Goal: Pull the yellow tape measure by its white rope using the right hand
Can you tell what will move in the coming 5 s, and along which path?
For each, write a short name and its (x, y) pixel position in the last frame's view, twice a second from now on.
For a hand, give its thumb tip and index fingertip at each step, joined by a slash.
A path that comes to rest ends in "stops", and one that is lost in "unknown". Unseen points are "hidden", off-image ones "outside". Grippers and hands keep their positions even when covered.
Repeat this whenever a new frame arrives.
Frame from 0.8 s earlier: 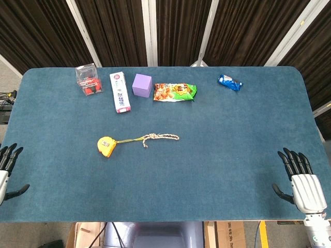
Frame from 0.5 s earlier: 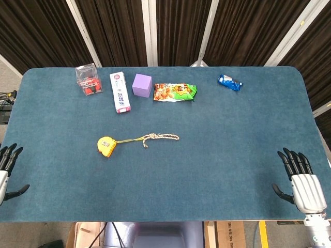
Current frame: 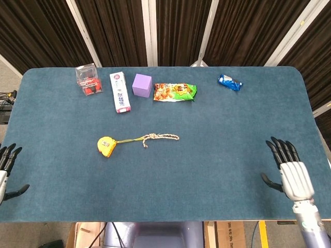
yellow tape measure: (107, 146) (107, 146) (107, 146) (107, 146) (107, 146) (107, 146) (107, 146) (107, 146) (107, 146) (115, 146) (138, 145)
white knotted rope: (159, 137) (159, 137) (159, 137) (159, 137) (159, 137) (159, 137) (159, 137) (159, 137) (160, 138) (167, 137) (190, 132)
left robot hand: (29, 185)/(22, 148) (28, 185)/(20, 147) (29, 184)/(21, 146) (29, 184)/(20, 146) (29, 183)/(20, 146) (28, 184)/(18, 146) (27, 184)/(16, 146) (26, 184)/(15, 146) (27, 184)/(15, 147) (28, 184)/(17, 147) (29, 185)/(19, 147)
right robot hand: (262, 174)/(266, 141) (220, 145)/(219, 130) (198, 145)/(197, 133) (186, 143)/(185, 133) (180, 143)/(180, 135) (177, 142)/(177, 136) (175, 141)/(176, 137) (174, 141)/(175, 137) (176, 139)/(177, 136) (186, 136)/(186, 133) (209, 131)/(210, 127)

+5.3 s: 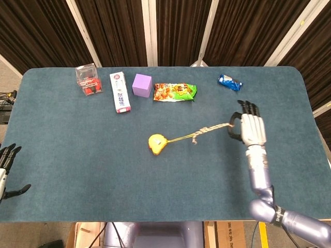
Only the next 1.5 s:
yellow tape measure: (158, 144) (193, 142) (206, 141) (209, 141)
white knotted rope: (210, 129) (247, 128) (261, 129) (261, 135)
right robot hand: (230, 127)/(231, 124) (267, 125)/(270, 122) (282, 126)/(285, 123) (288, 132)/(295, 116)

